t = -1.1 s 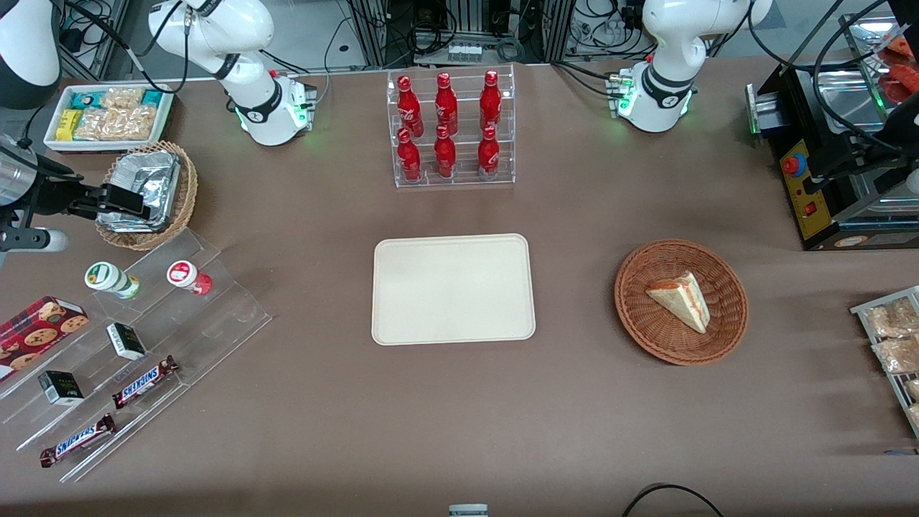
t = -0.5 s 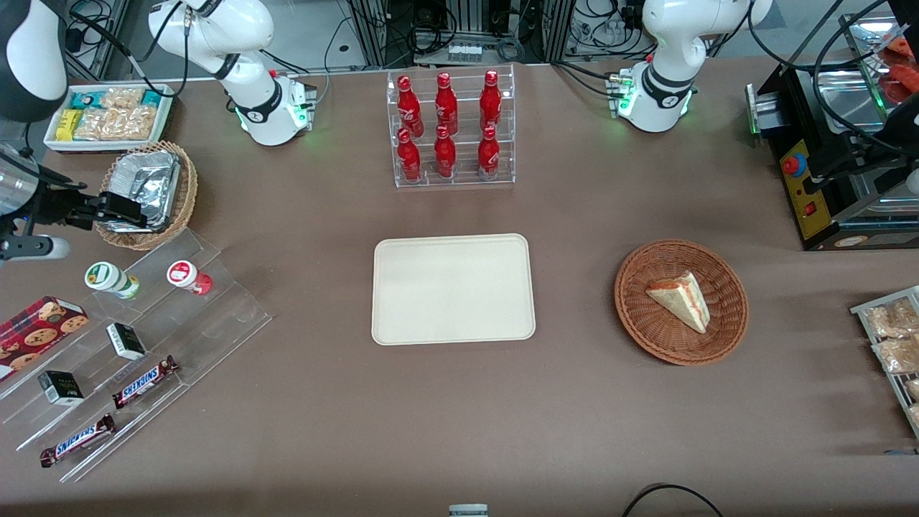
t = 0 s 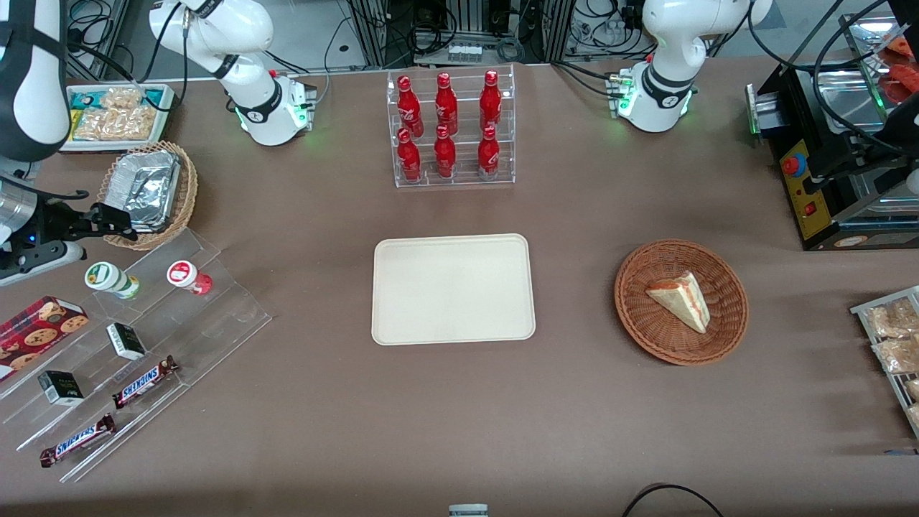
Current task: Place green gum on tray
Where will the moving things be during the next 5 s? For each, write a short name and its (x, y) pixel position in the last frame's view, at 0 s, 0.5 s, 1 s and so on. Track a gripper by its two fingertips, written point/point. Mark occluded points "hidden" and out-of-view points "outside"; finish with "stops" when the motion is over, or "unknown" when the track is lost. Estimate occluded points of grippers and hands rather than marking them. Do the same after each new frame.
green and white gum bottle: (111, 279) (111, 279) (111, 279) (111, 279) (111, 279) (111, 279) (129, 281) (220, 280) (309, 274) hidden hidden
black robot gripper: (136, 236)/(129, 220) (120, 246)/(114, 228) (118, 255)/(113, 235) (119, 258)/(114, 238) (118, 266)/(117, 246) (100, 290)/(121, 266) (118, 292)/(139, 268) (218, 289)/(231, 263) (340, 284)/(345, 263) (421, 287)/(426, 268) (462, 288)/(465, 269)

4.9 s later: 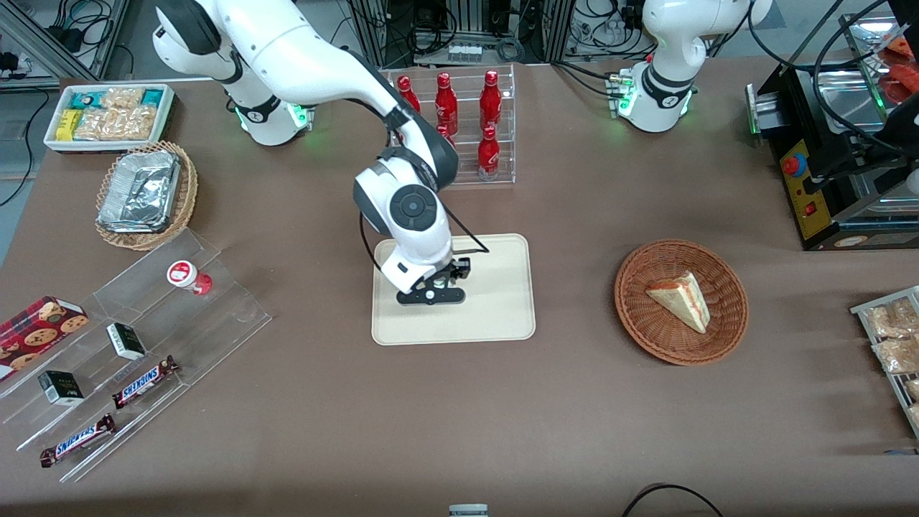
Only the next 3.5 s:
black robot gripper: (461, 287)/(464, 269) (464, 290)/(467, 272) (468, 293)/(471, 276) (456, 292)/(459, 274) (432, 288)/(436, 268) (407, 284)/(413, 262) (337, 300)/(343, 270) (236, 300)/(257, 271)

